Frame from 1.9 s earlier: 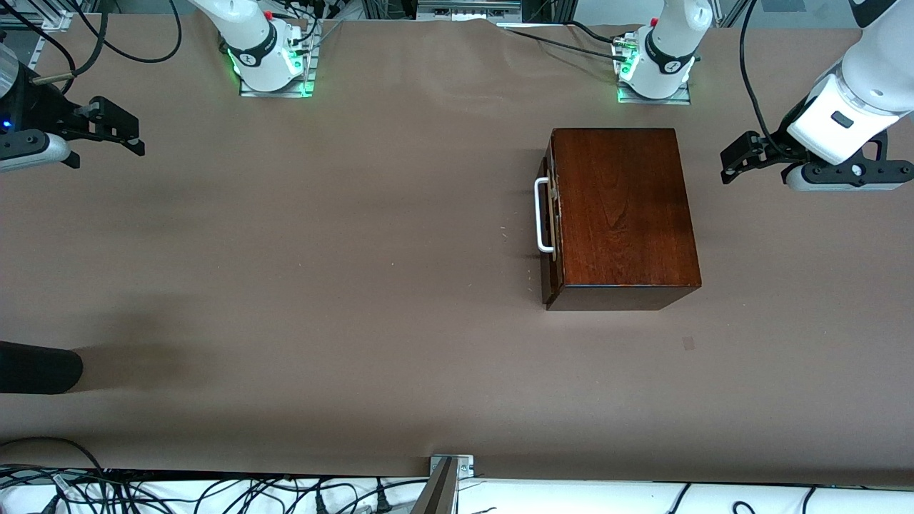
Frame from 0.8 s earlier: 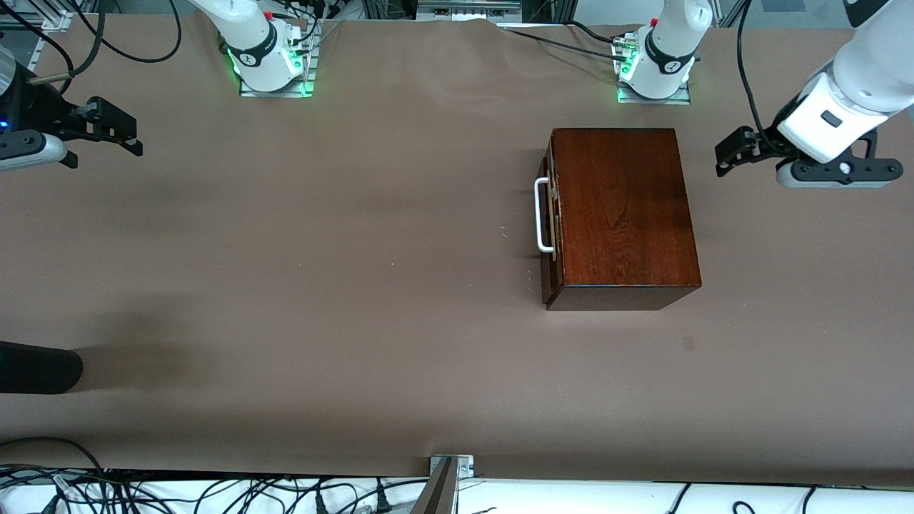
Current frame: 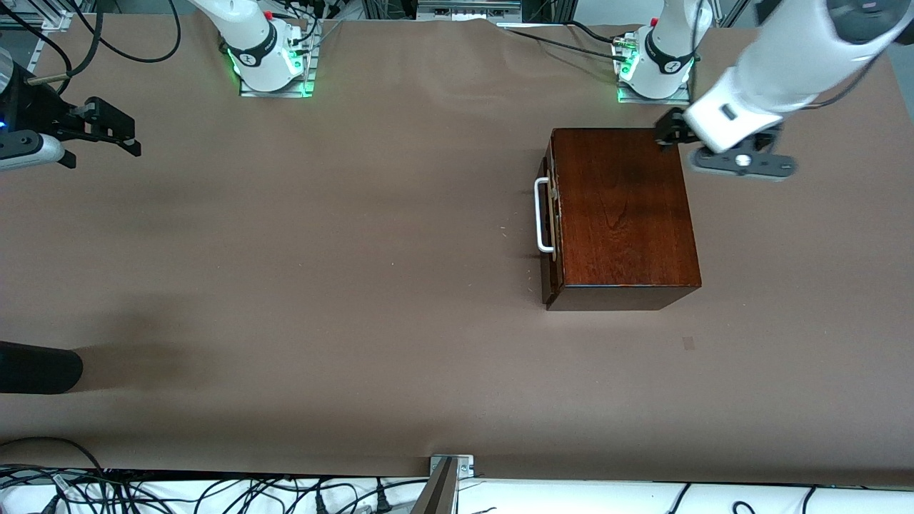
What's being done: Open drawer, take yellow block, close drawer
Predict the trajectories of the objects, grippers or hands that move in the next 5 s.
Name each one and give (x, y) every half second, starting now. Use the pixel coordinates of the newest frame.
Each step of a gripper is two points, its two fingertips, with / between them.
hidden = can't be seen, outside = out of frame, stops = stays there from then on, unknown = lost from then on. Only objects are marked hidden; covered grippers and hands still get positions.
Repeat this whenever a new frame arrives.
wooden drawer with white handle: (610, 218) (610, 218) (610, 218) (610, 218) (609, 218) (608, 218) (594, 218) (577, 218) (566, 218) (560, 218) (557, 218)
yellow block: hidden hidden hidden hidden hidden hidden (551, 188) (539, 188) (529, 188) (523, 188) (520, 188)
robot's left gripper: (664, 145)/(719, 152) (535, 172)/(583, 177) (498, 191)/(541, 193) (508, 202)/(549, 202) (506, 207)/(546, 207) (499, 210)/(538, 209) (483, 211)/(522, 211) (462, 213)/(501, 212) (452, 213)/(491, 213) (457, 206)/(498, 203) (497, 174)/(546, 169)

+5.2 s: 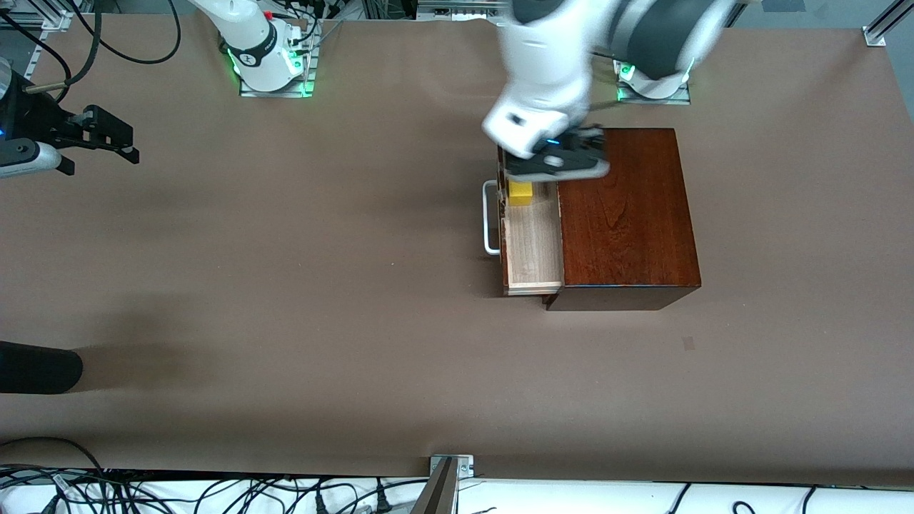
robot's left gripper: (531, 173)/(584, 168) (664, 188)/(721, 195) (740, 175)/(794, 183) (734, 189)/(789, 196) (741, 189)/(798, 196) (735, 184)/(792, 192) stops
robot's right gripper: (75, 169)/(134, 158) (97, 181)/(155, 168) (183, 175)/(235, 147) (331, 164)/(368, 126) (437, 168)/(452, 125) (497, 154)/(497, 114) (520, 178)/(517, 141) (527, 192)/(523, 157) (523, 199)/(519, 164) (518, 207)/(514, 173) (518, 203)/(516, 183)

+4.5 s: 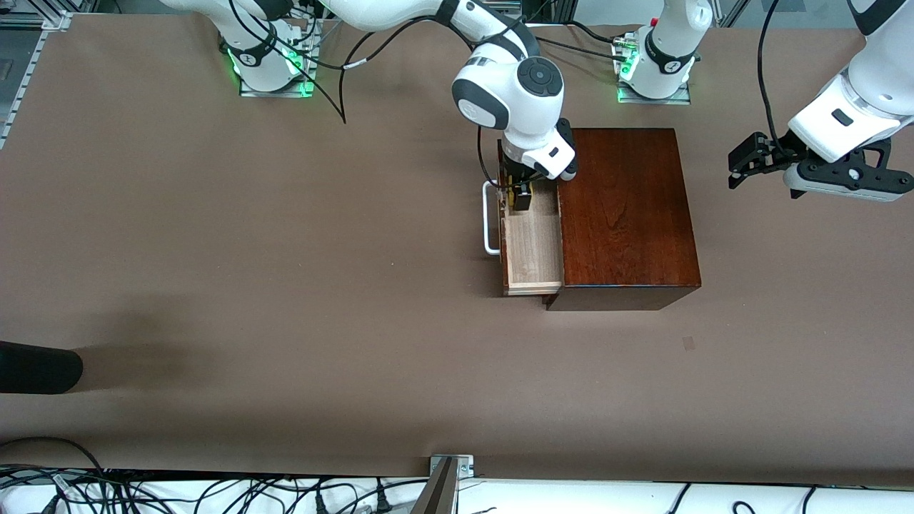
wooden drawer with white handle: (557, 218) (557, 218) (557, 218) (557, 218) (557, 218) (557, 218) (557, 218) (573, 218) (603, 218) stops
yellow block: (520, 193) (506, 180) (493, 167) (391, 196) (267, 231) (228, 239) (239, 248) (253, 246) (261, 247) stops
robot's left gripper: (735, 182)/(793, 191) (735, 180)/(793, 189) (730, 171)/(788, 180) (664, 136)/(711, 167) (559, 140)/(581, 184) (475, 175)/(480, 217) (461, 195)/(458, 233) (492, 193)/(487, 232) (531, 196)/(527, 236) (535, 197)/(532, 236) (499, 179)/(507, 220)
robot's right gripper: (518, 208)/(514, 173) (518, 203)/(516, 183) (498, 179)/(499, 155) (387, 208)/(401, 180) (221, 250)/(247, 227) (203, 244)/(229, 231) (228, 250)/(250, 241) (244, 246)/(265, 241) (253, 248)/(274, 244) (255, 248)/(275, 244) (237, 257)/(273, 248)

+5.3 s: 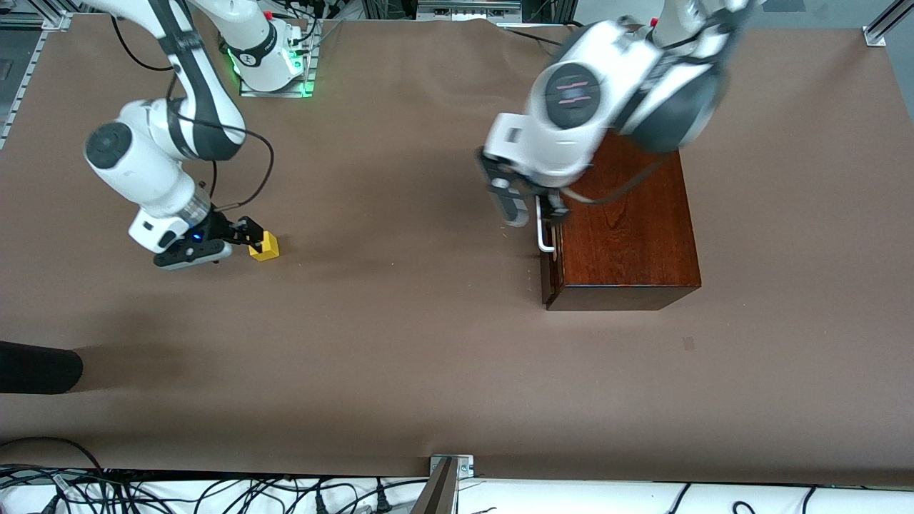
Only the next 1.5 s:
robot's left gripper: (526, 175)/(546, 217) (670, 195)/(714, 231) (753, 200)/(811, 198) (767, 183)/(823, 179)
robot's right gripper: (218, 260)/(258, 250) (182, 244)/(227, 232) (123, 203)/(174, 190) (112, 167)/(165, 158)

